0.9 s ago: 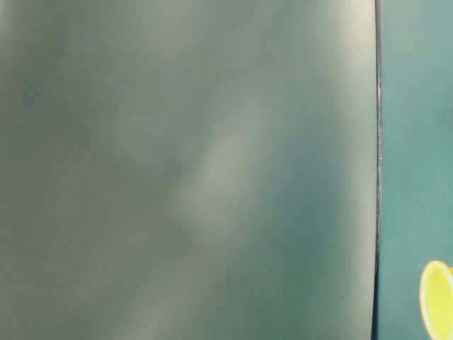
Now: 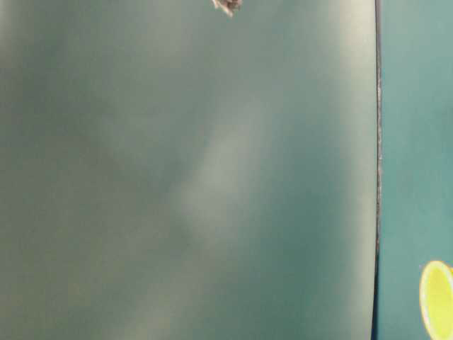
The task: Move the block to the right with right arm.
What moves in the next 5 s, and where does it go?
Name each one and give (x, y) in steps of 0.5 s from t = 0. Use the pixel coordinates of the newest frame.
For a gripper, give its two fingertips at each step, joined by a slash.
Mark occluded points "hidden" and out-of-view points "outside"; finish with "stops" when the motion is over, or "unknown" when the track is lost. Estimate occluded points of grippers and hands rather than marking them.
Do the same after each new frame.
robot gripper: (231, 15)/(237, 8) (276, 46)/(282, 37) (359, 68)/(363, 59) outside outside outside outside (328, 10)/(326, 18) outside outside outside

